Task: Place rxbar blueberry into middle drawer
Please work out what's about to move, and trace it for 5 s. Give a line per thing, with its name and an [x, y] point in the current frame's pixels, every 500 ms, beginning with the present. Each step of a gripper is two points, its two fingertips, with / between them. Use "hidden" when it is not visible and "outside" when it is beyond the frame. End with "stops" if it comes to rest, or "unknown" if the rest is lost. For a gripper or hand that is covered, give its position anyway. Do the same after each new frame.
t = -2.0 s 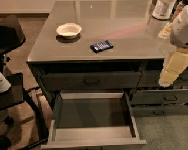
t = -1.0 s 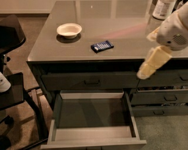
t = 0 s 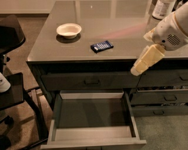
robot gripper with yellow fingers: [133, 72]/[145, 37] [120, 63]/[137, 34] [104, 53]/[125, 28] [102, 52]/[124, 29] [98, 52]/[120, 30] [95, 50]/[115, 33] [96, 49]/[114, 36] [95, 50]/[113, 40] [90, 51]/[110, 42] [89, 52]/[110, 43] [91, 54]/[110, 44]

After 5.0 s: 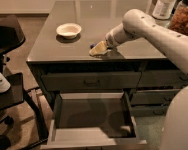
blue rxbar blueberry snack bar: [102, 47] [102, 47] [102, 46] [102, 47] [108, 46] stops
robot gripper with yellow fingers: [91, 54]/[110, 44] [93, 52]/[108, 43] [95, 50]/[104, 42] [96, 50]/[103, 43] [102, 46]/[102, 43] [102, 44]/[102, 41] [102, 42]/[100, 40] [99, 42]/[100, 38] [95, 45]/[103, 38] [93, 48]/[110, 39] [93, 49]/[113, 40]

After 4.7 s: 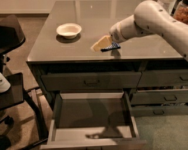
blue rxbar blueberry snack bar: [109, 46] [109, 46] [109, 46] [109, 46] [109, 46] [107, 47] [106, 47] [106, 47] [105, 48] [106, 48] [109, 48]
robot gripper with yellow fingers: [92, 49]/[113, 39] [93, 49]/[113, 40] [94, 48]/[114, 41] [94, 49]/[114, 42] [94, 50]/[114, 44] [96, 50]/[109, 43] [98, 49]/[107, 42] [98, 49]/[106, 42] [98, 50]/[106, 43] [99, 50]/[107, 43] [102, 50]/[110, 42]

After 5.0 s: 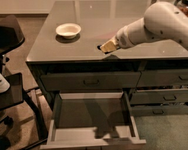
blue rxbar blueberry snack bar: [109, 48] [113, 55] [115, 67] [113, 80] [106, 91] [105, 97] [103, 102] [102, 110] [101, 114] [100, 116] [100, 117]
robot gripper with yellow fingers: [102, 50]/[110, 42] [107, 59]/[115, 49] [109, 71]/[117, 60] [107, 85]/[115, 74] [102, 96]/[109, 86] [100, 101]/[108, 91] [99, 106]/[106, 96] [98, 113]/[105, 104] [97, 117]/[103, 108] [96, 119]/[103, 110] [96, 119]/[103, 110]

